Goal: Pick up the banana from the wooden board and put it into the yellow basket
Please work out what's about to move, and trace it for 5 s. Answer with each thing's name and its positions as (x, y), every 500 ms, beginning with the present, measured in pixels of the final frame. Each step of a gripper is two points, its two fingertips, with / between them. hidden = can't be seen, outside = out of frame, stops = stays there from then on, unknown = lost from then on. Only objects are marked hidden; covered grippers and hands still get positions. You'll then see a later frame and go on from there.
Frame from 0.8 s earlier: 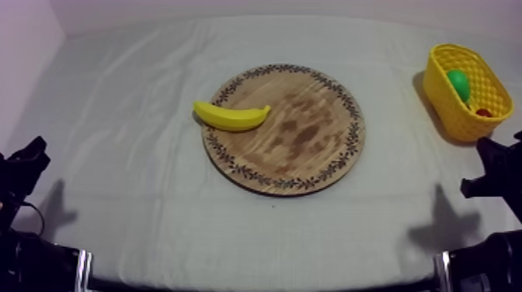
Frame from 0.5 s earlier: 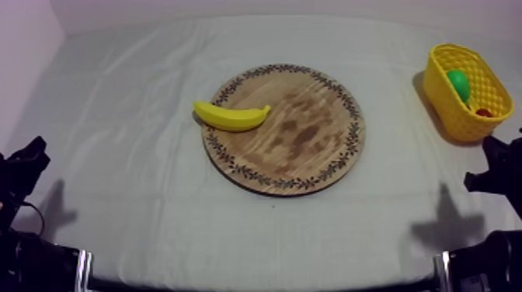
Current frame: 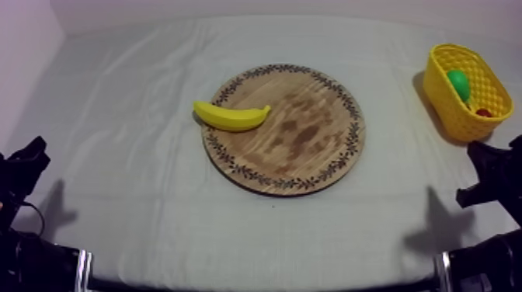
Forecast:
yellow banana: (232, 117) (232, 117) (232, 117) (232, 117) (232, 117) (232, 117) (232, 117) (232, 117) (231, 117) (231, 117) (265, 92)
robot's right gripper: (478, 154)/(479, 154) (475, 152)/(481, 149) (487, 82)/(493, 76) (426, 4)/outside (317, 22)/(321, 11) (269, 77)/(273, 64) (262, 102)/(280, 43) (244, 112)/(262, 56) (231, 128)/(249, 79) (226, 129)/(244, 85) (231, 118)/(238, 98)

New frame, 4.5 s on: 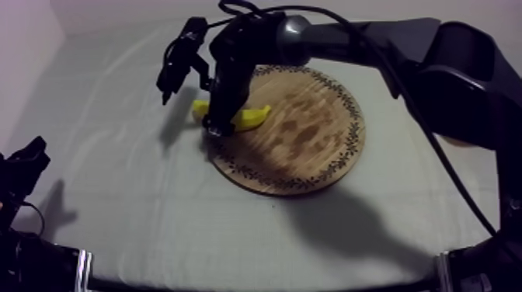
yellow banana: (231, 117) (265, 92) (300, 67) (346, 46) (437, 42) (472, 56) (480, 78) (479, 88) (476, 95) (473, 101) (472, 103)
robot's right gripper: (226, 129)/(244, 85) (231, 118)/(238, 98) (251, 97)/(259, 77) (347, 58)/(356, 39) (439, 53)/(451, 38) (473, 63)/(486, 53) (471, 84)/(483, 75) (466, 93)/(484, 82) (478, 74)/(483, 72) (487, 79)/(488, 79) (492, 120)/(492, 120)

